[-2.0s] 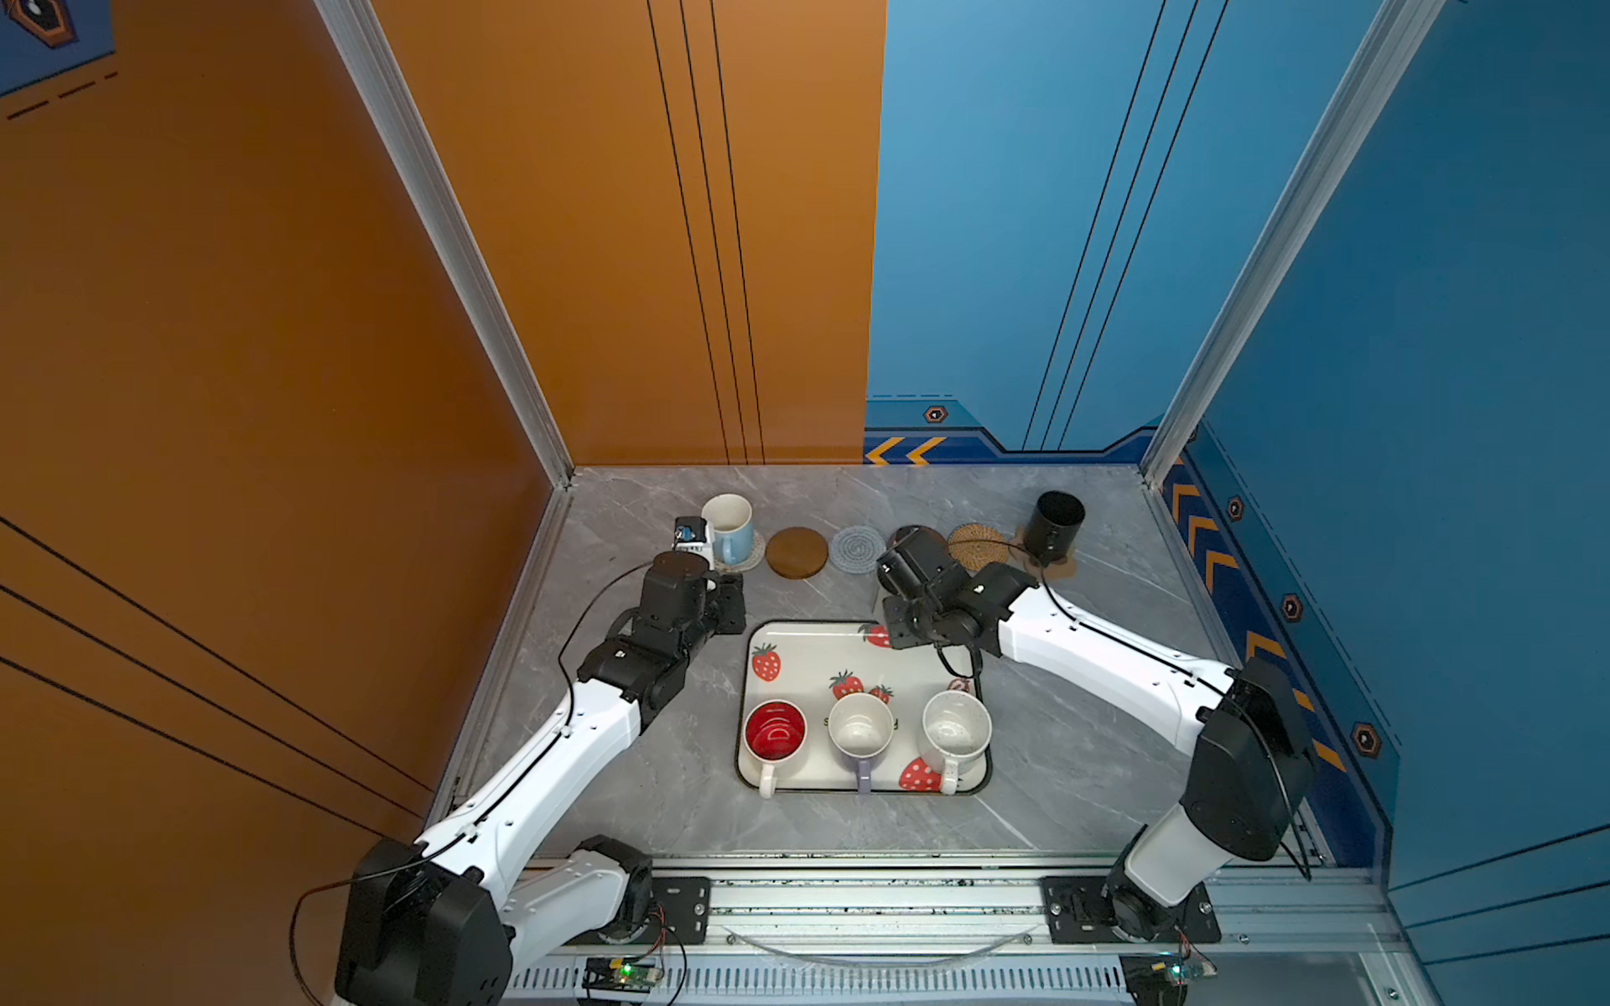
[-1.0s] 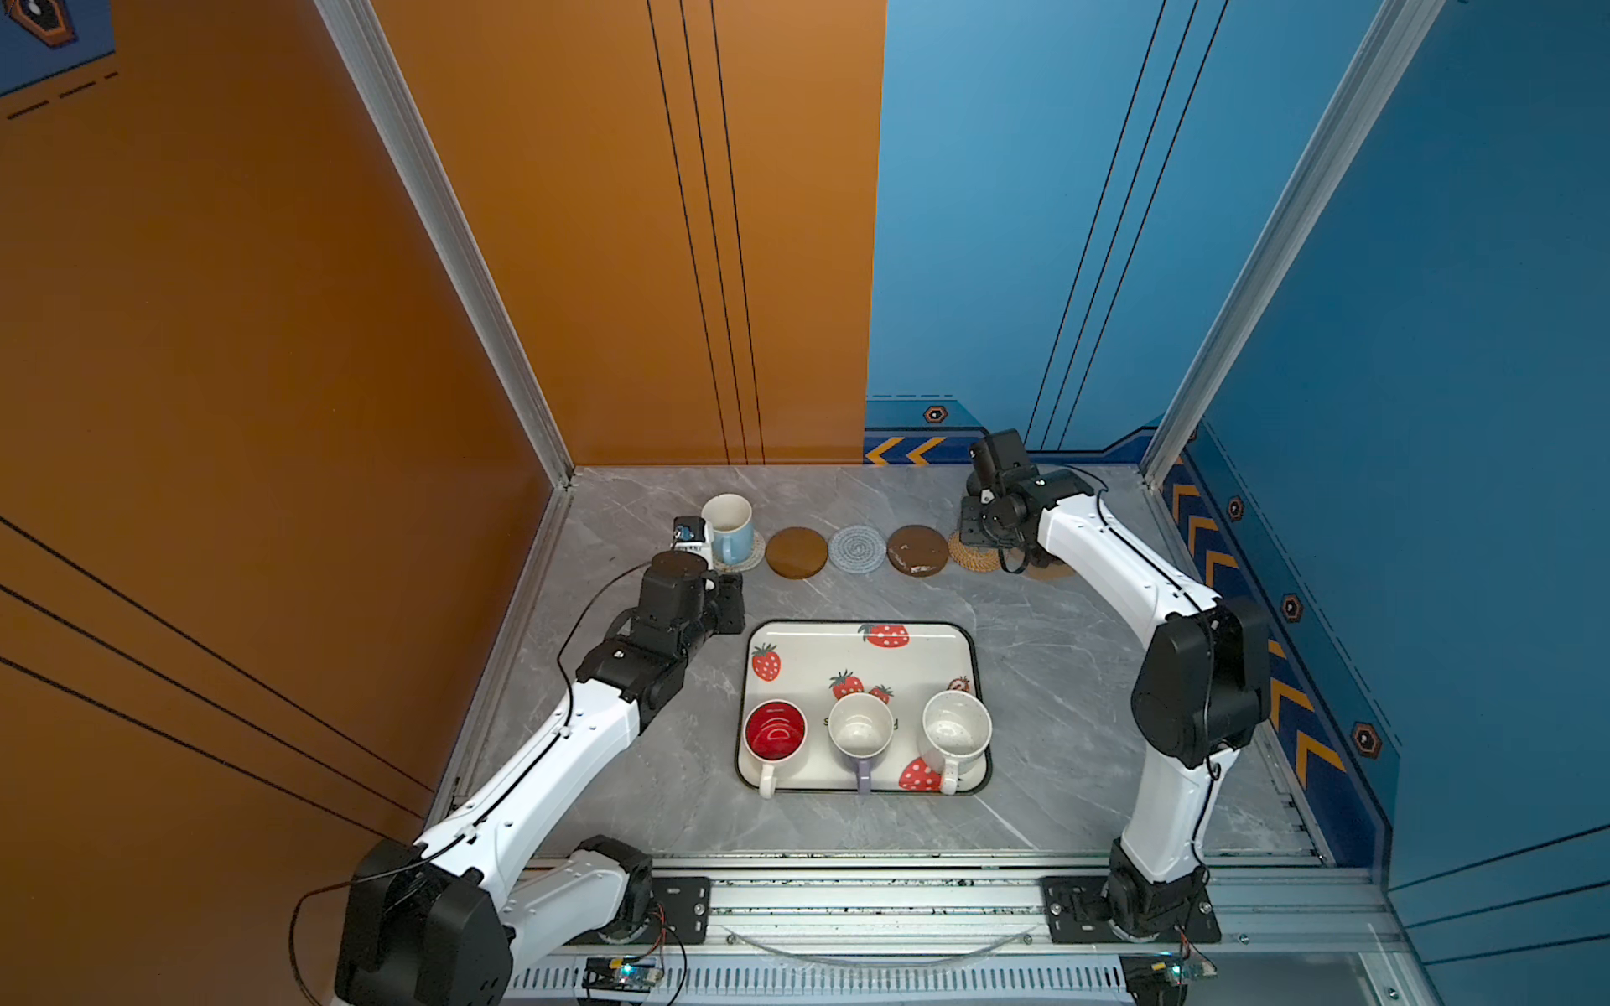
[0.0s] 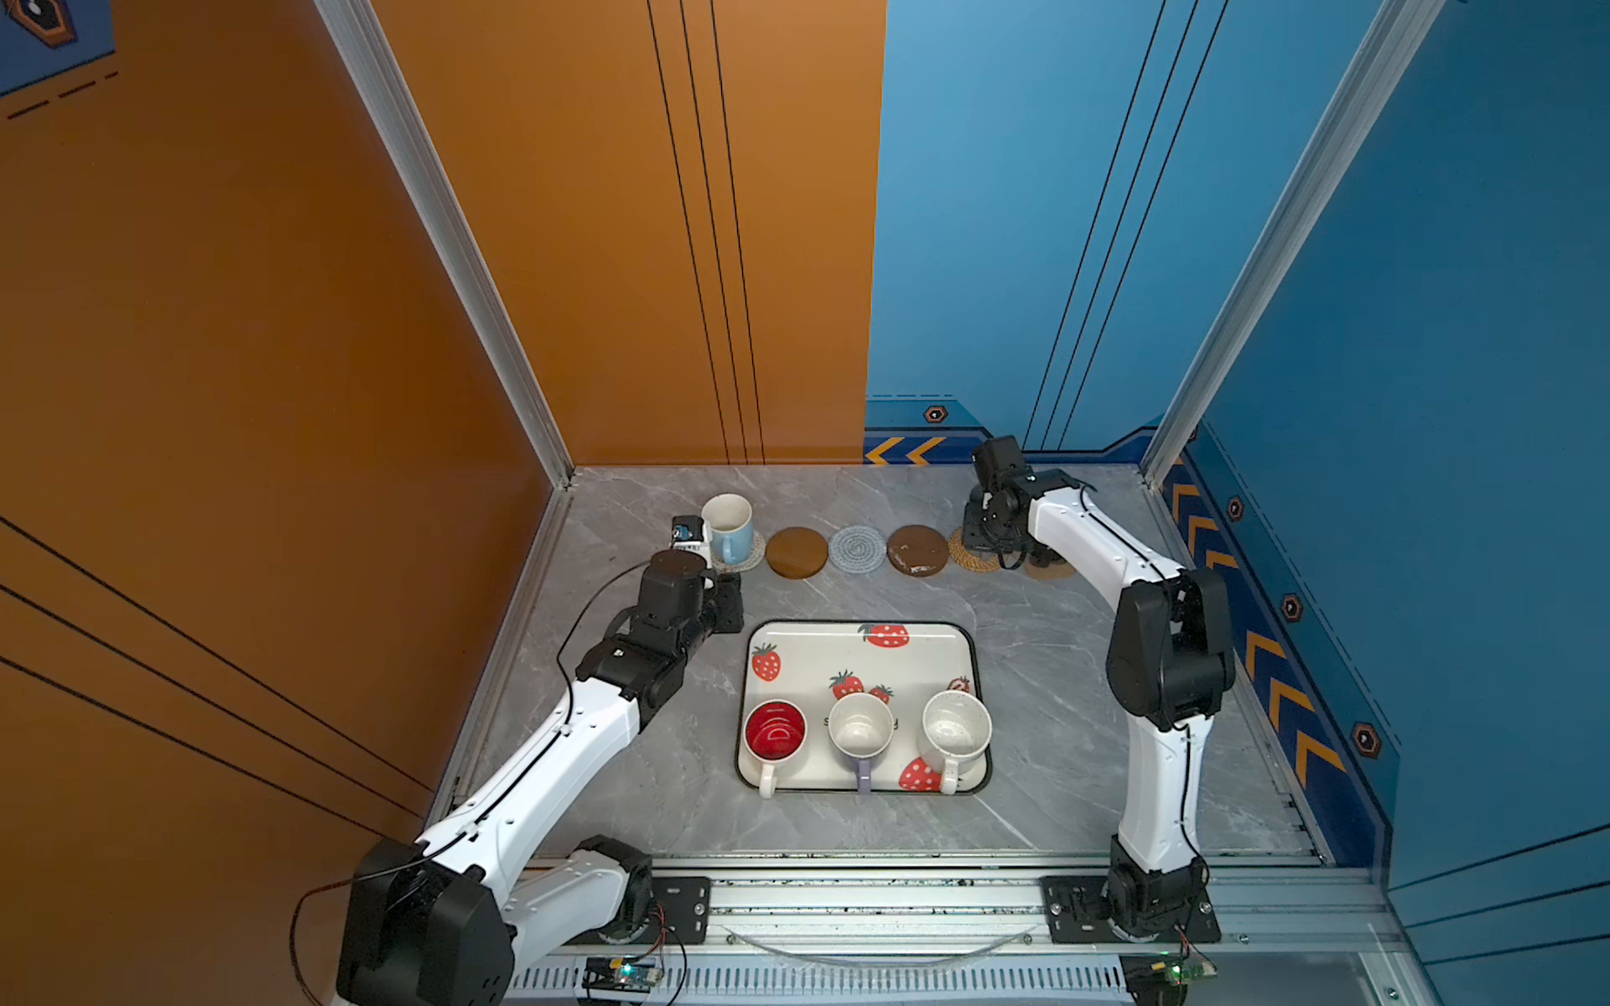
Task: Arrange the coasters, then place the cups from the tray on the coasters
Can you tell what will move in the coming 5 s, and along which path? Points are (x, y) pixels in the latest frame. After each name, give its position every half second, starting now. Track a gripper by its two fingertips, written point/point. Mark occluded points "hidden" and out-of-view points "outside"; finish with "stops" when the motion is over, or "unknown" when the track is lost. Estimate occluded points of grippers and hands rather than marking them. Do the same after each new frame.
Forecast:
robot's left gripper: (711, 579)/(738, 578) (710, 579)/(737, 578) (710, 579)/(737, 578) (710, 579)/(737, 577) (711, 578)/(739, 577) (718, 579)/(744, 578) (731, 577)/(757, 576) (764, 553)/(795, 555) (775, 643)/(802, 652) (735, 752)/(762, 765) (743, 778)/(775, 792)
robot's right gripper: (984, 539)/(989, 540) (981, 547)/(986, 548) (982, 547)/(987, 547) (970, 541)/(996, 545) (986, 530)/(1023, 536) (940, 532)/(986, 534) (920, 534)/(961, 541) (917, 538)/(959, 545) (934, 549)/(975, 559) (930, 548)/(968, 558) (920, 552)/(958, 562)

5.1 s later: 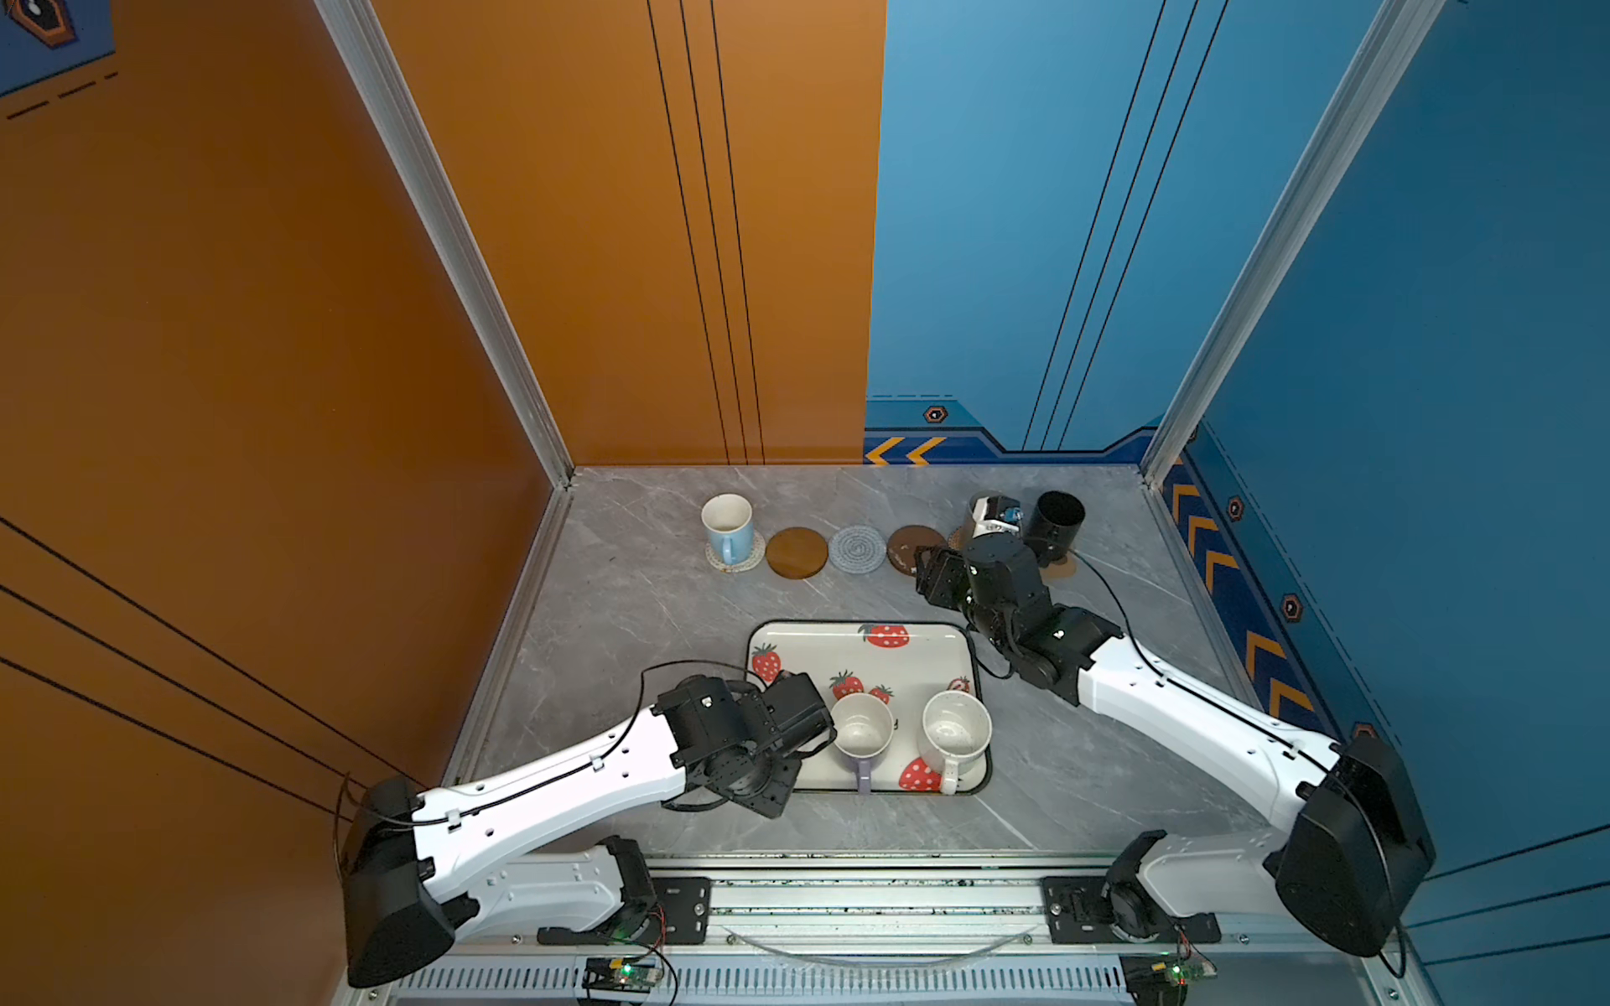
robot's left gripper: (747, 778)/(779, 793) (758, 778)/(793, 794) (753, 781)/(786, 794) (756, 778)/(781, 785) (757, 777)/(776, 782) (760, 775)/(770, 777) (758, 773)/(767, 775) (754, 763)/(764, 765) (765, 686)/(775, 688) (778, 626)/(787, 627) (792, 579)/(801, 580)

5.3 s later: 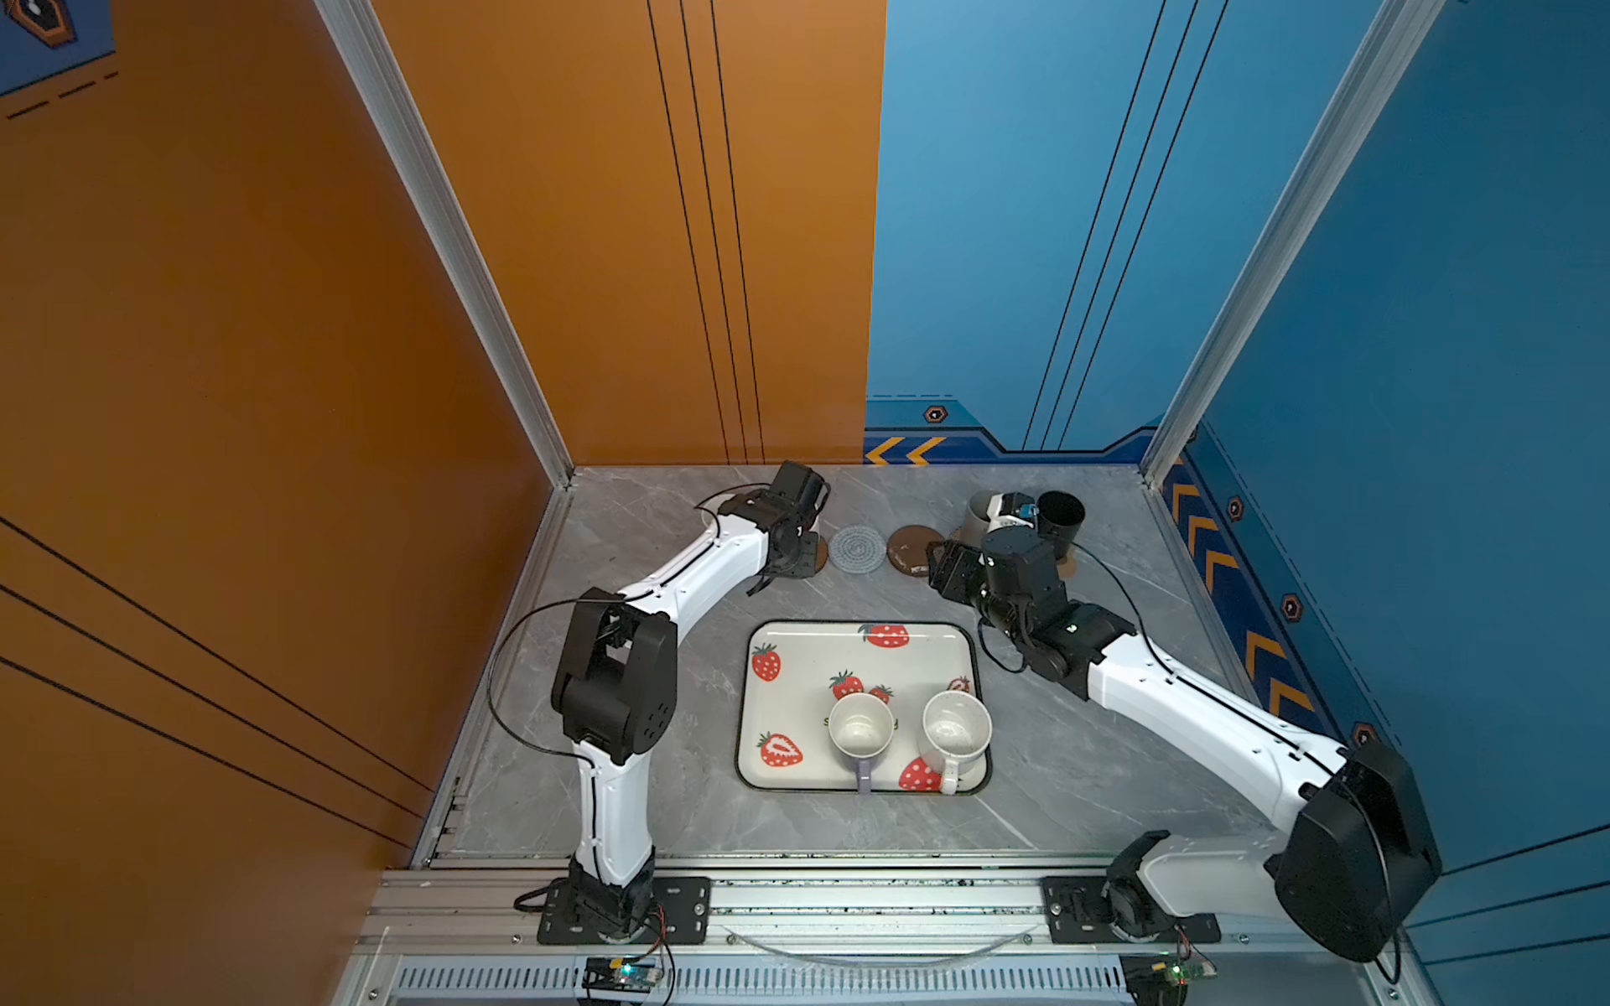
robot's left gripper: (782, 560)/(791, 561) (784, 559)/(792, 559) (786, 563)/(795, 564) (787, 565)/(795, 566) (788, 564)/(796, 564) (788, 564)/(795, 564) (787, 563)/(795, 564) (781, 562)/(799, 565) (776, 550)/(799, 553) (796, 546)/(821, 547) (812, 547)/(841, 552)
robot's right gripper: (932, 548)/(968, 560) (938, 547)/(974, 559) (939, 546)/(975, 559) (941, 546)/(977, 559) (943, 548)/(979, 561) (944, 548)/(980, 561) (944, 548)/(980, 561) (944, 548)/(980, 561) (945, 548)/(980, 561) (938, 561)/(976, 572) (975, 567)/(1021, 572)

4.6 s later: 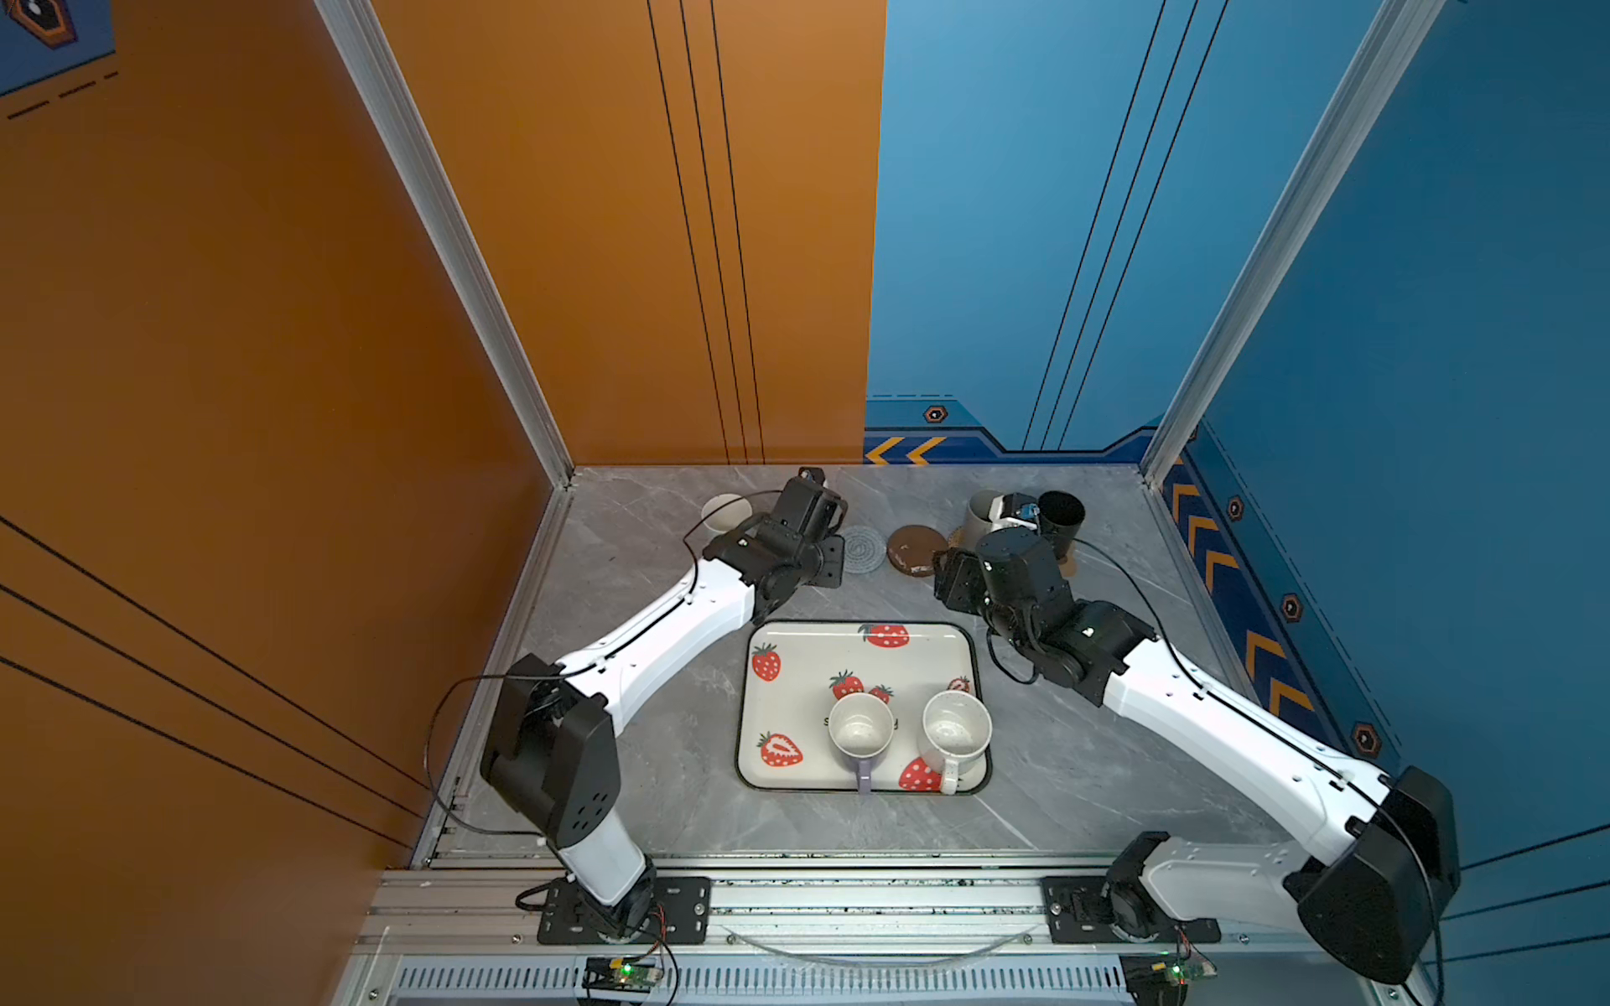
white mug: (956, 732) (956, 732) (956, 732) (956, 732) (956, 732) (956, 732) (956, 732) (956, 732) hidden (948, 689) (925, 618)
robot's right gripper: (939, 558)/(979, 567) (988, 561)/(1035, 566) (940, 599)/(983, 592) (971, 728)/(1014, 724) (947, 762)/(992, 760) (930, 767)/(975, 768) (942, 769)/(974, 771) (947, 770)/(970, 772) (956, 769)/(966, 769) (958, 738)/(968, 737) (934, 658)/(944, 656)

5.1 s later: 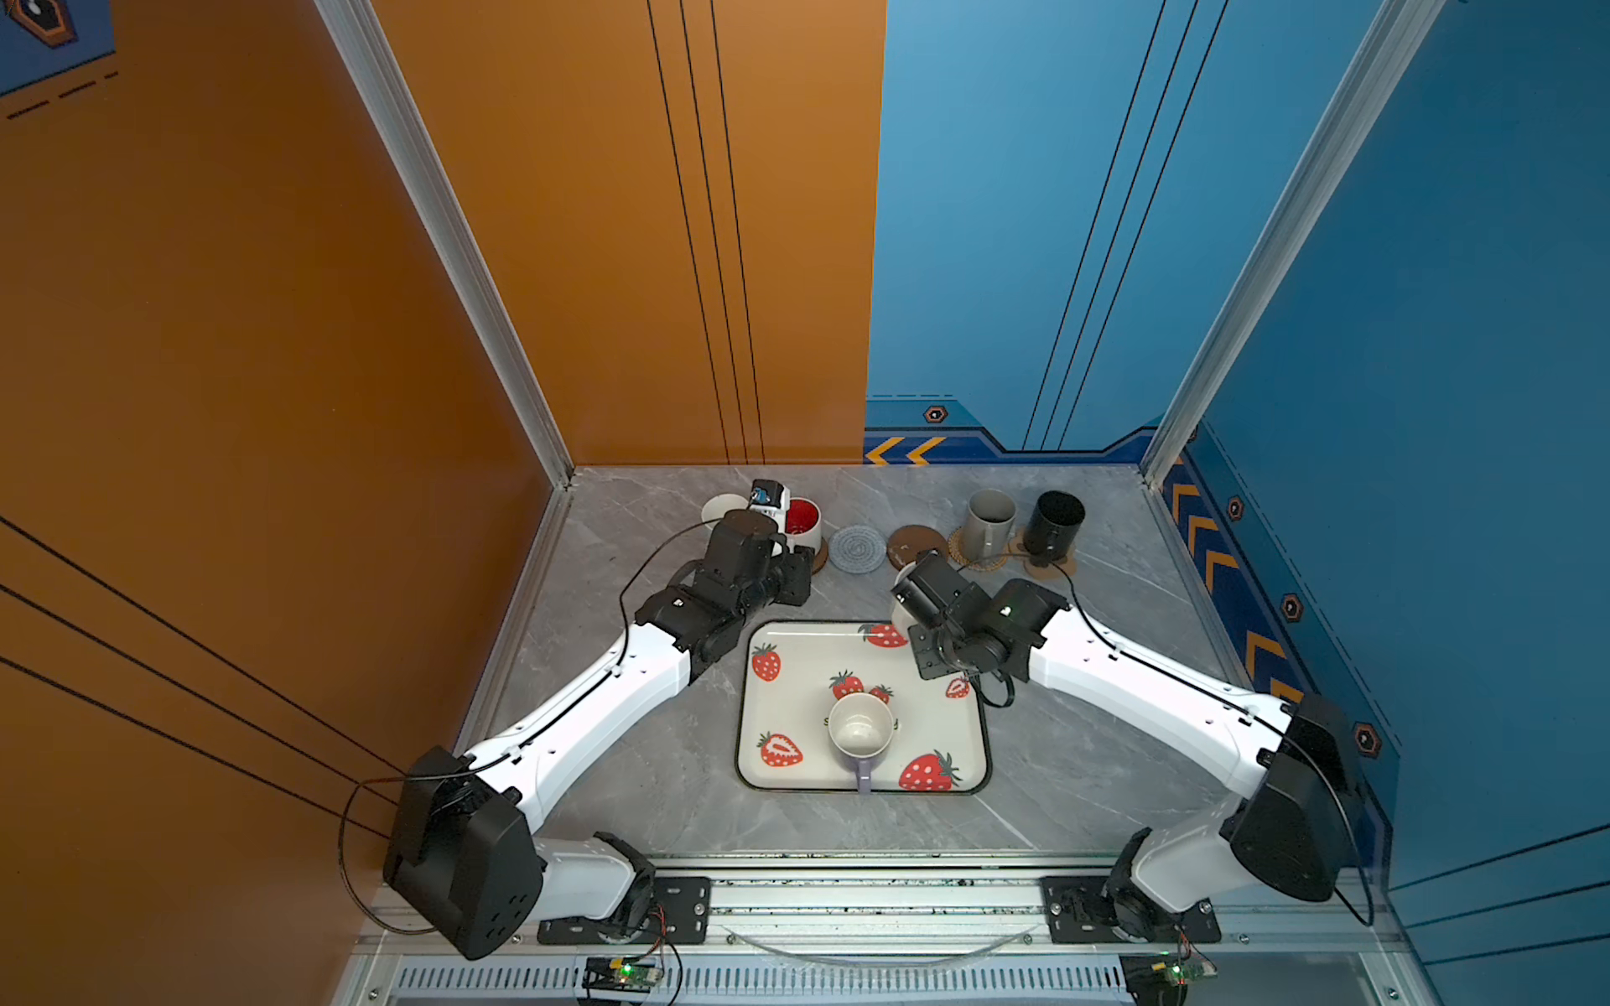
white mug: (921, 604) (916, 551) (915, 535) stops
robot's right gripper: (935, 645)/(945, 642) (929, 588)/(938, 586) (921, 556)/(930, 555) stops

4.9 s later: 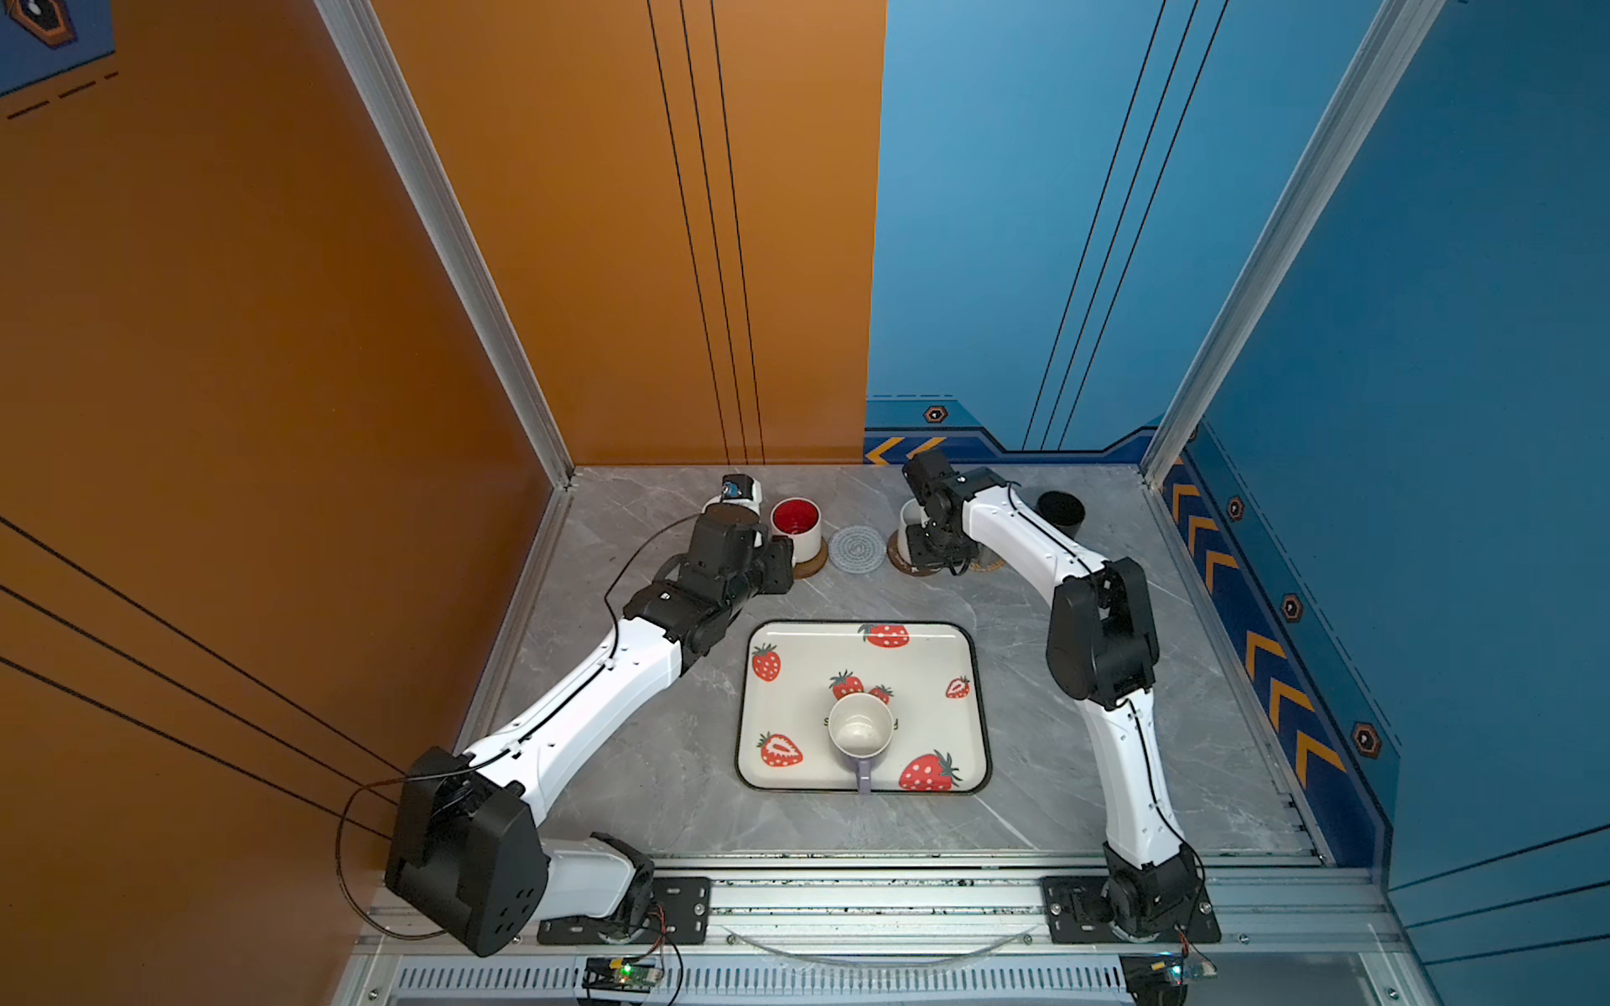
robot's left gripper: (758, 546)/(791, 544) (758, 546)/(791, 544) (757, 545)/(791, 544) (757, 547)/(790, 546) (755, 548)/(788, 546) (763, 555)/(795, 554) (810, 560)/(846, 570) (790, 588)/(833, 612) (820, 605)/(862, 631) (828, 697)/(862, 732) (836, 763)/(869, 802)
robot's right gripper: (930, 562)/(938, 561) (929, 562)/(937, 561) (923, 560)/(938, 558) (913, 561)/(945, 557) (919, 534)/(958, 530) (901, 526)/(949, 524) (937, 543)/(982, 553) (942, 541)/(985, 553) (941, 546)/(984, 557) (961, 551)/(1002, 565) (956, 552)/(996, 566)

